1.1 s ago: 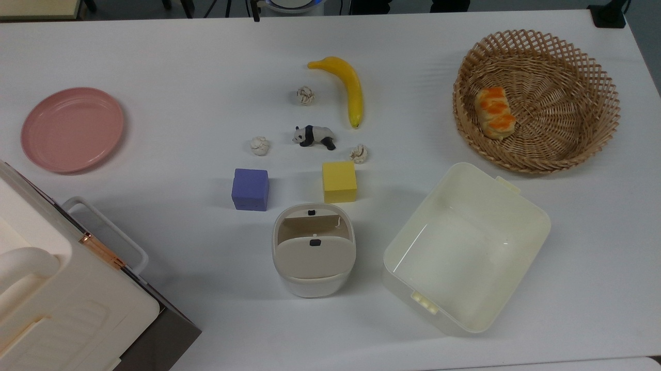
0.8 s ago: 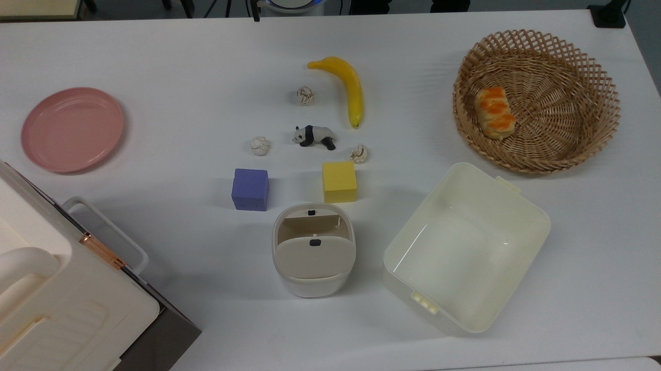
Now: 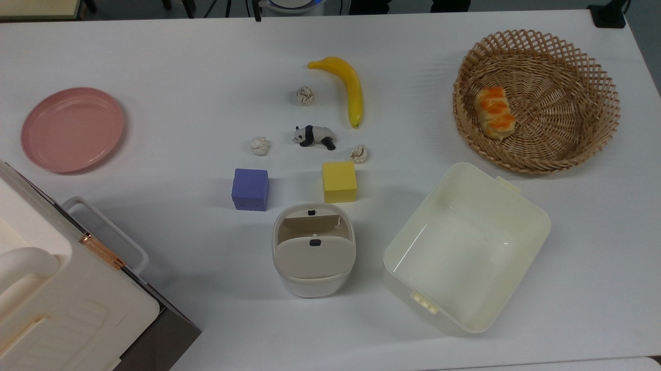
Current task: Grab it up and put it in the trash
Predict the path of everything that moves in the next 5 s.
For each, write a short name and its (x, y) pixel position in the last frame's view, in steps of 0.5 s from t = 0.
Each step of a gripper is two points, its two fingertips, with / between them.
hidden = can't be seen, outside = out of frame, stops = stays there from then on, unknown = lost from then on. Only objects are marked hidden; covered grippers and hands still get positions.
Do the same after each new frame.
gripper: (197, 16)/(256, 18) (198, 16)/(258, 18) (198, 16)/(258, 18) (200, 20)/(260, 18) (201, 43)/(259, 31) (202, 66)/(258, 48) (207, 69)/(264, 55) (217, 86)/(270, 85) (238, 126)/(285, 128) (238, 148)/(281, 152) (245, 147)/(272, 150)

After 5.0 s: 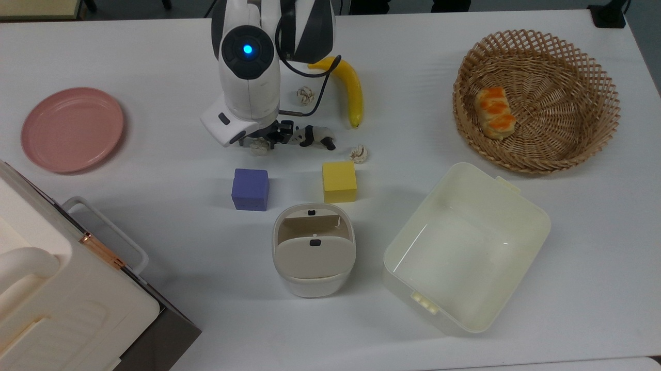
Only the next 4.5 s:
crumpled white paper ball: (260, 146) (255, 147) (245, 152) (258, 171) (286, 202) (299, 229) hidden hidden hidden hidden
gripper: (244, 147)/(273, 150) (250, 150)/(263, 151) (241, 156)/(254, 157) (249, 175)/(265, 176) (278, 209)/(295, 209) (282, 220)/(316, 219) (280, 218)/(323, 217) (268, 179)/(314, 179) (242, 83)/(299, 88) (237, 29)/(293, 34)

